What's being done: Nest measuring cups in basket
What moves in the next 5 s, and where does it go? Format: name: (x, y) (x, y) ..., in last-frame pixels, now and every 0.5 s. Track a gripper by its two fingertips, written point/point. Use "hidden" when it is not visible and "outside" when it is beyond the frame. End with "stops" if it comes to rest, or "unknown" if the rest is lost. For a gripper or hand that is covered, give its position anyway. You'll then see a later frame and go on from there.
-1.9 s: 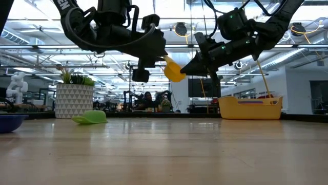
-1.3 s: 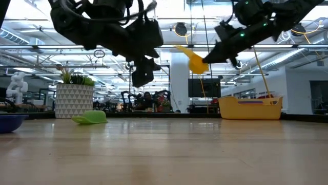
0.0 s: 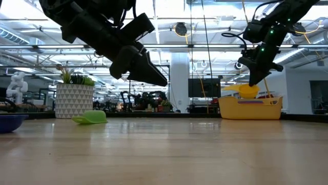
yellow measuring cup: (244, 90) (244, 90) (247, 97) hidden hidden hidden hidden hidden hidden hidden hidden
green measuring cup: (91, 117) (91, 117) (91, 117) (91, 117) (91, 117) (91, 117) (91, 117) (102, 106) (122, 88) (149, 65) (165, 47)
robot's left gripper: (167, 82)/(167, 85) (167, 82)/(167, 85) (168, 80)/(168, 83) (161, 80)/(161, 84) (120, 79)/(117, 81) (92, 96)/(85, 99) (86, 113)/(76, 125) (86, 117)/(82, 124) (108, 88)/(108, 88) (142, 40)/(142, 40) (152, 28)/(152, 27)
robot's right gripper: (251, 86)/(251, 86) (252, 87)/(252, 87) (251, 91)/(253, 91) (238, 79)/(243, 80) (215, 53)/(218, 57) (212, 44)/(214, 48) (210, 41)/(212, 45) (208, 32)/(210, 36) (207, 27)/(209, 31) (193, 28)/(195, 29) (184, 40)/(187, 37)

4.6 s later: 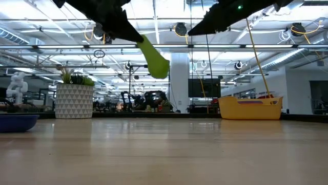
green measuring cup: (155, 60) (168, 44) (171, 40) (172, 41) (175, 41) (196, 42) (219, 59) (238, 84) (244, 92) (244, 94) hidden
robot's left gripper: (144, 41)/(144, 41) (153, 27)/(153, 27) (154, 22)/(154, 22) (154, 23)/(154, 22) (147, 29)/(148, 22) (124, 36)/(125, 32) (125, 44)/(125, 40) (124, 44)/(125, 41) (123, 47)/(123, 44) stops
robot's right gripper: (191, 33)/(192, 33) (184, 41)/(187, 38) (180, 45)/(183, 41) (182, 43)/(182, 42) (184, 44)/(184, 43) (204, 46)/(204, 46) (230, 59)/(230, 59) (246, 84)/(246, 84) (253, 92)/(253, 92) (254, 93)/(255, 93) (253, 93)/(256, 93)

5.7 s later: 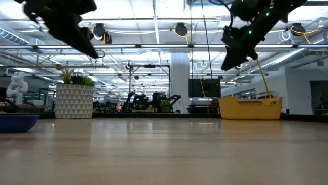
dark blue measuring cup: (15, 123) (15, 123) (15, 123) (16, 123) (94, 89) (135, 67) (146, 61) (151, 74) (153, 75) (155, 75) (157, 75)
robot's left gripper: (100, 58)/(95, 54) (58, 88)/(36, 84) (40, 117)/(22, 117) (23, 131)/(21, 132) (103, 90)/(102, 90) (142, 64)/(142, 64) (153, 56)/(153, 56) (158, 71)/(158, 71) (160, 69)/(161, 69) (163, 67)/(163, 68) (165, 64)/(166, 66)
robot's right gripper: (225, 71)/(227, 71) (212, 57)/(214, 58) (210, 54)/(211, 55) (208, 51)/(209, 52) (202, 55)/(204, 55) (185, 56)/(187, 57) (169, 54)/(170, 56) (168, 53)/(170, 54) (165, 66)/(167, 66) (163, 72)/(167, 71) (166, 73)/(167, 72)

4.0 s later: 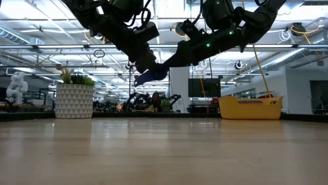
dark blue measuring cup: (153, 75) (155, 75) (157, 75) (175, 77) (199, 76) (222, 76) (238, 88) (243, 94) hidden hidden hidden
robot's left gripper: (160, 69)/(161, 69) (163, 67)/(163, 68) (165, 64)/(166, 66) (165, 50)/(168, 52) (132, 43)/(135, 44) (129, 40)/(132, 41) (132, 35)/(135, 36) (134, 33)/(137, 34) (134, 33)/(137, 33) (134, 33)/(137, 33) (131, 44)/(133, 44)
robot's right gripper: (165, 66)/(167, 66) (163, 72)/(167, 71) (166, 73)/(167, 72) (175, 78)/(175, 78) (206, 76)/(207, 76) (233, 72)/(234, 72) (249, 85)/(250, 85) (252, 93)/(253, 93) (253, 95)/(256, 95) (239, 90)/(247, 90) (213, 77)/(219, 78)

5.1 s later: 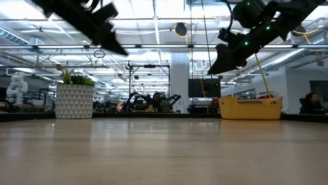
robot's left gripper: (129, 52)/(130, 52) (116, 59)/(116, 59) (102, 64)/(102, 64) (99, 66)/(99, 66) (99, 66)/(99, 66) (99, 65)/(99, 65) (100, 63)/(100, 63) (97, 58)/(96, 58) (87, 57)/(87, 57) (82, 57)/(82, 57) (79, 45)/(79, 45)
robot's right gripper: (210, 74)/(215, 75) (207, 66)/(207, 66) (225, 73)/(225, 73) (237, 64)/(237, 64) (247, 52)/(246, 52) (258, 49)/(258, 49) (262, 52)/(262, 52) stops

